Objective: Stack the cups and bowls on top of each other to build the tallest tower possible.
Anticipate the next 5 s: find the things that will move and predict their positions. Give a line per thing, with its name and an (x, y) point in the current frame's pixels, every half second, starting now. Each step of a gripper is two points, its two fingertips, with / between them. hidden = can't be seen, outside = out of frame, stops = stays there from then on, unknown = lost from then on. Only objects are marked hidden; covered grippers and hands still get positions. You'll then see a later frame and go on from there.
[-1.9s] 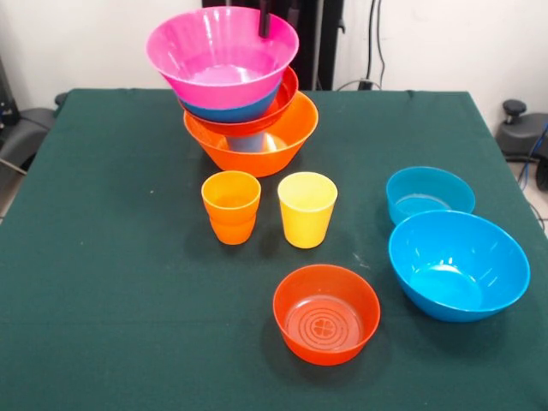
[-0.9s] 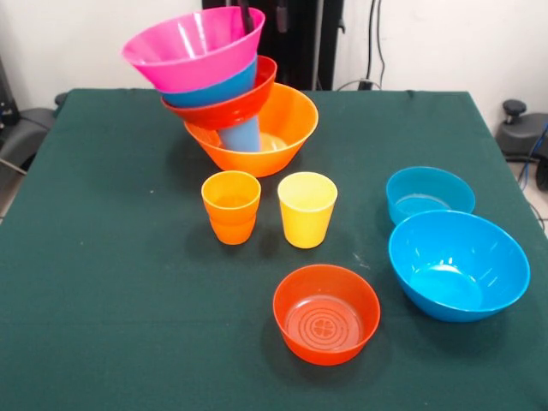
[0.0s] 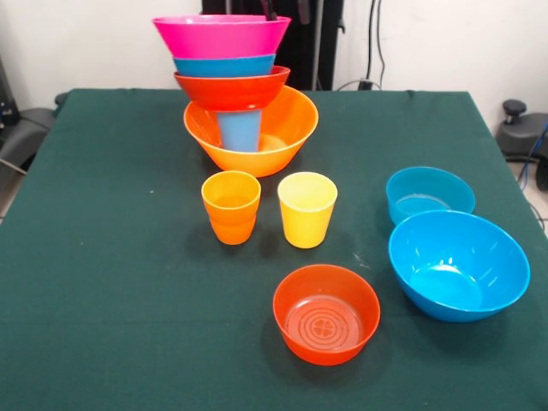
pink bowl: (222, 37) (247, 33) (249, 34) (269, 39) (259, 69) (269, 78) (273, 79) (270, 65) (241, 40) (228, 34) (227, 33)
small blue bowl: (224, 73) (243, 69) (245, 69) (258, 72) (253, 97) (258, 104) (261, 104) (260, 92) (243, 71) (233, 67) (232, 64)
shallow red bowl: (232, 88) (242, 86) (243, 86) (251, 85) (243, 102) (250, 107) (253, 107) (253, 98) (237, 85) (230, 82) (230, 80)
gripper: (306, 23)/(283, 32) (319, 19)/(297, 30) (315, 23)/(292, 34) (287, 36)/(263, 47) (267, 42)/(242, 52) (264, 42)/(239, 51) (269, 42)/(244, 52) (262, 43)/(239, 52) (239, 40)/(216, 48) (231, 39)/(208, 45) (230, 36)/(207, 42)

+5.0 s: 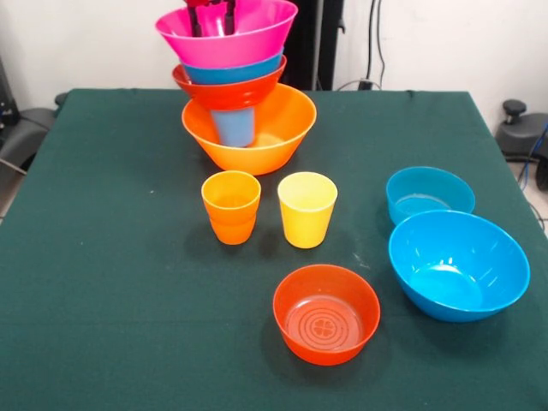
pink bowl: (227, 33) (228, 35) (239, 34) (242, 38) (244, 39) stops
small blue bowl: (232, 64) (233, 68) (241, 68) (243, 71) (245, 73) stops
shallow red bowl: (230, 80) (230, 83) (237, 83) (239, 85) stops
gripper: (230, 36)/(207, 42) (231, 35)/(207, 41) (231, 28)/(207, 34) (228, 29)/(203, 35) (227, 28)/(203, 34) (228, 27)/(203, 34) (232, 28)/(207, 34) (236, 24)/(210, 30) (241, 19)/(213, 24) outside/(216, 2) outside

